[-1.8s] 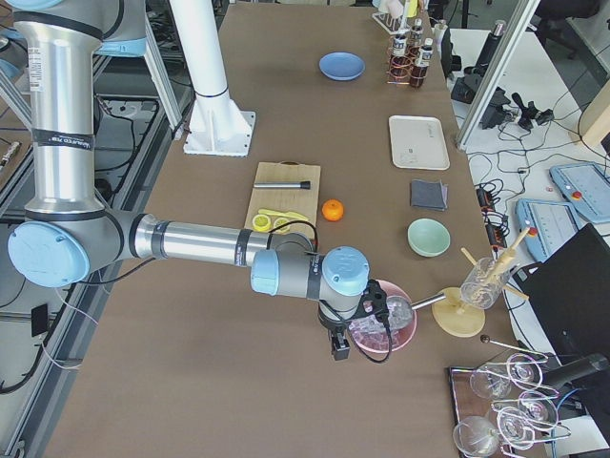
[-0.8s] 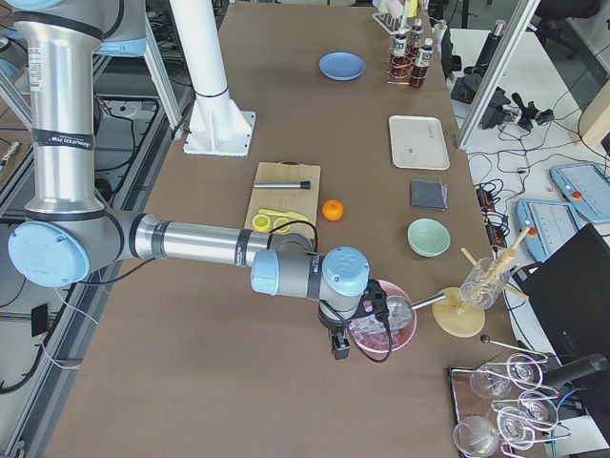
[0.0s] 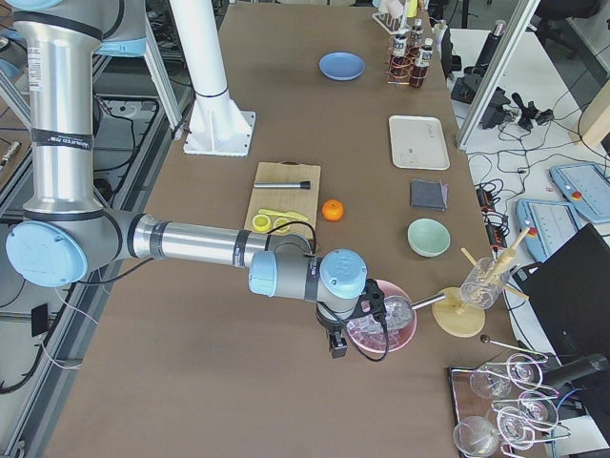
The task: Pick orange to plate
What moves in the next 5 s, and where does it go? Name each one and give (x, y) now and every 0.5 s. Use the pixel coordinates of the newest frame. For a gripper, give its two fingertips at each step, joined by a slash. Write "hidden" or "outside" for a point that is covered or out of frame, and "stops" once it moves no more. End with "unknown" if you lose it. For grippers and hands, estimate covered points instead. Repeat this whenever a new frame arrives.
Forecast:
blue plate: (341, 66) (341, 66) (341, 66) (341, 66) (341, 66) (341, 66) (341, 66) (340, 67) (338, 68) (341, 75) (331, 101)
left gripper: (338, 357)/(336, 348) (338, 356)/(336, 348) (338, 356)/(336, 348) (338, 355)/(335, 348) (337, 355)/(335, 347) (338, 348)/(335, 341) (339, 341)/(336, 333) (339, 338)/(336, 330) (338, 334)/(336, 326) (340, 281)/(338, 272) (339, 238)/(337, 226)
right gripper: outside outside outside outside outside outside (342, 54)/(342, 51) (342, 56)/(342, 52) (341, 57)/(341, 54) (342, 60)/(342, 57) (330, 85)/(330, 82)

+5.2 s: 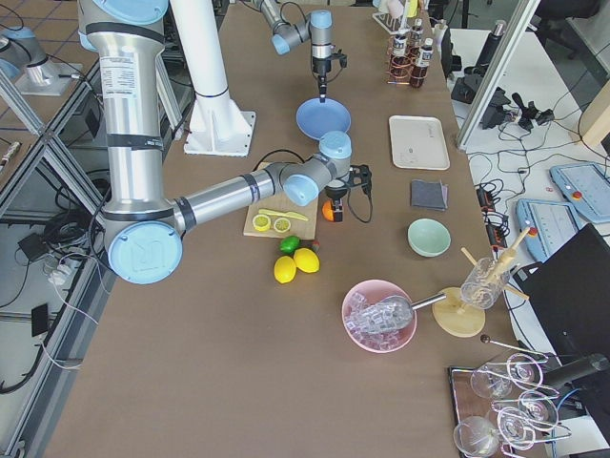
blue plate: (323, 118) (324, 124) (325, 129) stops
orange: (332, 210) (332, 210) (332, 210) (333, 204) (336, 192) (332, 166) (322, 130) (321, 129) (321, 131) hidden hidden
left gripper: (337, 221)/(335, 208) (336, 220)/(334, 207) (335, 218)/(333, 206) (336, 211)/(334, 199) (338, 199)/(336, 187) (332, 173)/(331, 161) (321, 136)/(320, 125) (320, 135)/(319, 125) (320, 138)/(319, 127) (331, 147)/(330, 137) (342, 156)/(341, 147)
right gripper: (322, 102)/(322, 99) (323, 108)/(323, 105) (324, 114)/(324, 111) (325, 115)/(325, 111) (326, 111)/(326, 106) (332, 100)/(331, 95) (342, 85)/(341, 81) (343, 83)/(342, 80) (343, 83)/(342, 79) (348, 69)/(347, 65) (352, 55)/(352, 51)

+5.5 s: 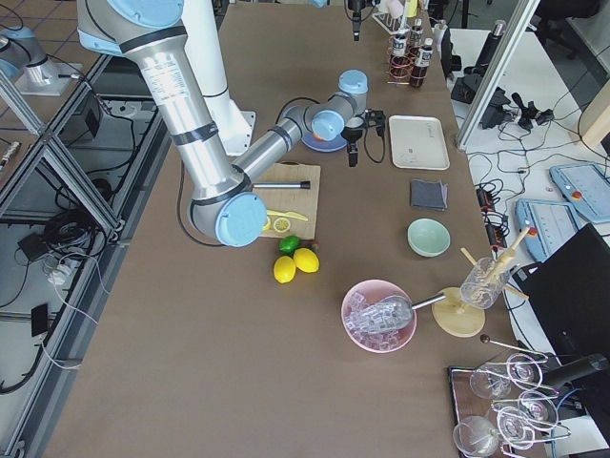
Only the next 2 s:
left gripper: (353, 166)/(352, 156) (361, 251)/(358, 241) (367, 330)/(363, 321) (362, 343)/(358, 334) (358, 350)/(355, 342)

